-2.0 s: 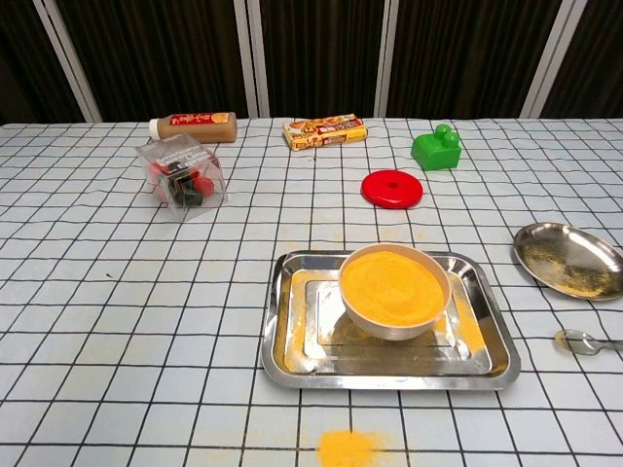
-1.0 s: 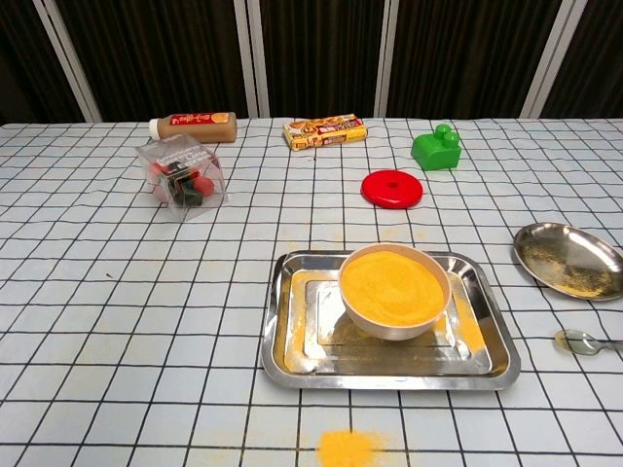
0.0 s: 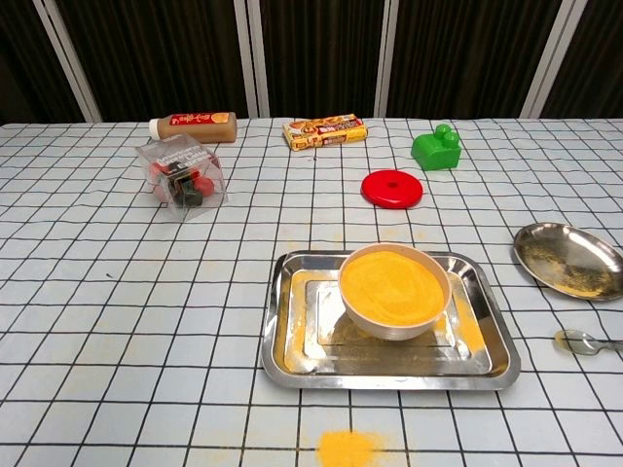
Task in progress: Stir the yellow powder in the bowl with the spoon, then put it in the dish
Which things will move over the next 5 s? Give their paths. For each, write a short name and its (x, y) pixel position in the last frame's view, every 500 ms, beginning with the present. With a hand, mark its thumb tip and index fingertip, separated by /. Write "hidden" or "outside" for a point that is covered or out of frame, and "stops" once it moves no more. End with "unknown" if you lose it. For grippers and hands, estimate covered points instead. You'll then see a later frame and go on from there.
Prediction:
clear plastic spoon: (609, 344) (609, 344) (607, 336) (603, 320) (590, 286) (553, 260) (460, 277) (444, 277) (414, 279) (416, 273) (411, 266)
silver robot hand: outside outside outside outside outside (600, 286)/(603, 271) (509, 293)/(512, 278) (492, 293)/(494, 278) (461, 295)/(463, 280) (463, 289)/(465, 275) (459, 283)/(461, 268)

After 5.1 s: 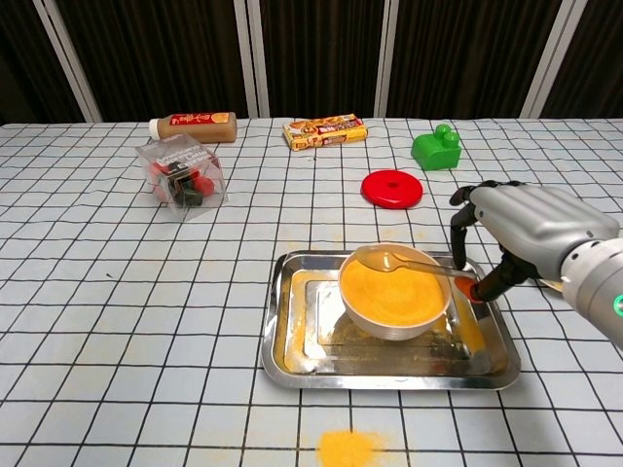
silver robot hand: (458, 281)/(459, 267) (459, 278)/(458, 269) (462, 285)/(449, 258) (467, 284)/(449, 265) (475, 282)/(452, 255) (482, 280)/(453, 236) (487, 296)/(467, 285) (500, 293)/(481, 282) (505, 282)/(487, 271) (504, 276)/(483, 260) (505, 282)/(484, 266)

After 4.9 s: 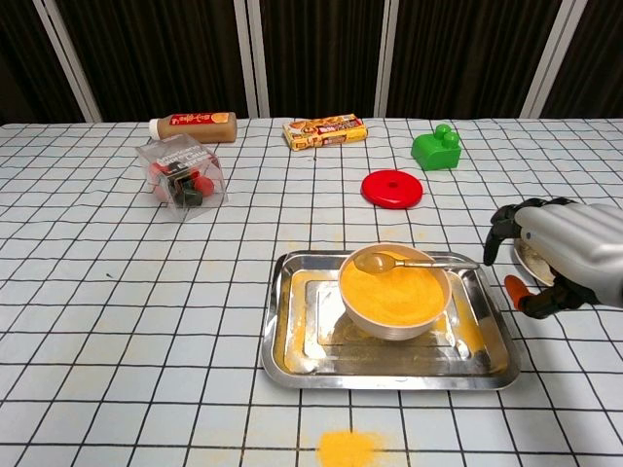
silver robot hand: (509, 278)/(488, 263) (491, 295)/(471, 281) (491, 288)/(471, 275) (501, 287)/(479, 245) (484, 289)/(456, 213) (461, 281)/(449, 250) (451, 272)/(443, 252) (446, 269)/(438, 252) (438, 267)/(430, 253) (433, 267)/(425, 255) (430, 269)/(427, 259)

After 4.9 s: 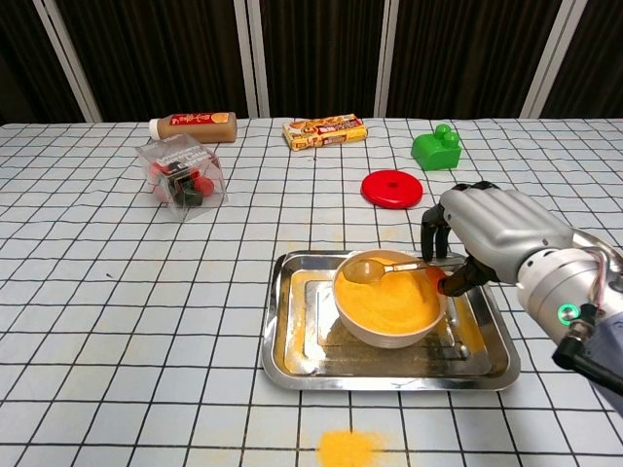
clear plastic spoon: (400, 268) (399, 264) (401, 258) (405, 266) (414, 257) (420, 263) (421, 269) (420, 274) (415, 279) stops
silver robot hand: (430, 270)/(427, 260) (430, 266)/(427, 255) (434, 258)/(430, 248) (438, 264)/(433, 254) (451, 249)/(446, 239) (458, 254)/(453, 243) (455, 260)/(448, 248) (449, 266)/(442, 256) (437, 275)/(429, 265) (428, 269)/(422, 261) (428, 267)/(422, 260)

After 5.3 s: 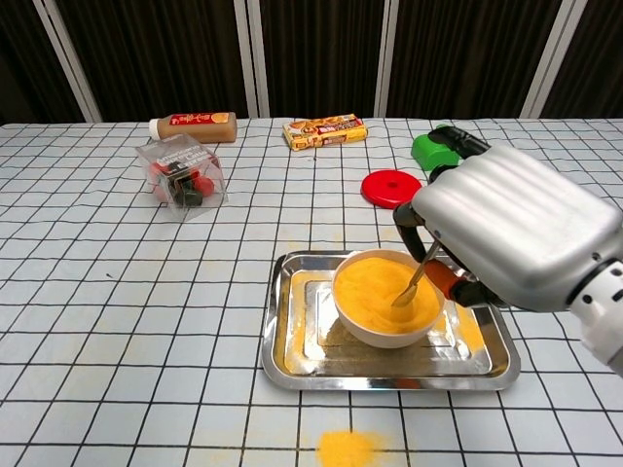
clear plastic spoon: (416, 278) (413, 279) (411, 274) (406, 265) (413, 260) (428, 260) (436, 282) (414, 269) (408, 247) (405, 235) (407, 235)
silver robot hand: (428, 266)/(422, 260) (424, 266)/(417, 260) (421, 260)/(414, 254) (416, 248)/(410, 243) (424, 243)/(418, 237) (442, 240)/(436, 234) (452, 271)/(446, 264) (423, 255)/(418, 248) (416, 230)/(411, 224) (413, 219)/(408, 213) (417, 220)/(412, 214)

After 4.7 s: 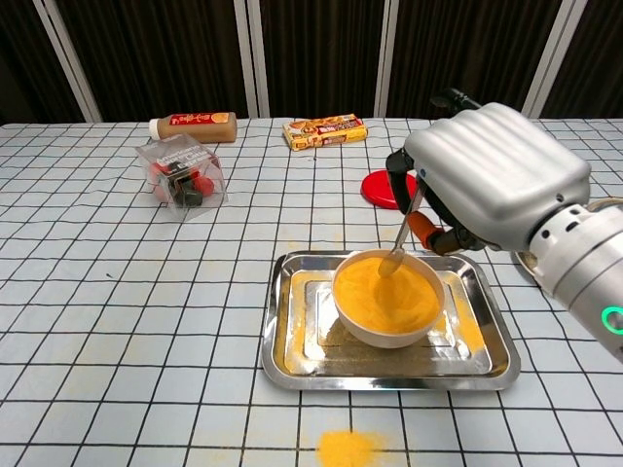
clear plastic spoon: (403, 233) (410, 236) (413, 252) (418, 277) (412, 279) (401, 249) (406, 246) (411, 275) (416, 292) (402, 290) (384, 279)
silver robot hand: (412, 217)/(407, 211) (421, 222)/(416, 216) (426, 247)/(421, 240) (432, 277)/(426, 269) (425, 274)/(420, 266) (411, 235)/(407, 228) (414, 233)/(410, 226) (421, 273)/(417, 264) (426, 294)/(421, 284) (410, 285)/(405, 277) (388, 267)/(383, 260)

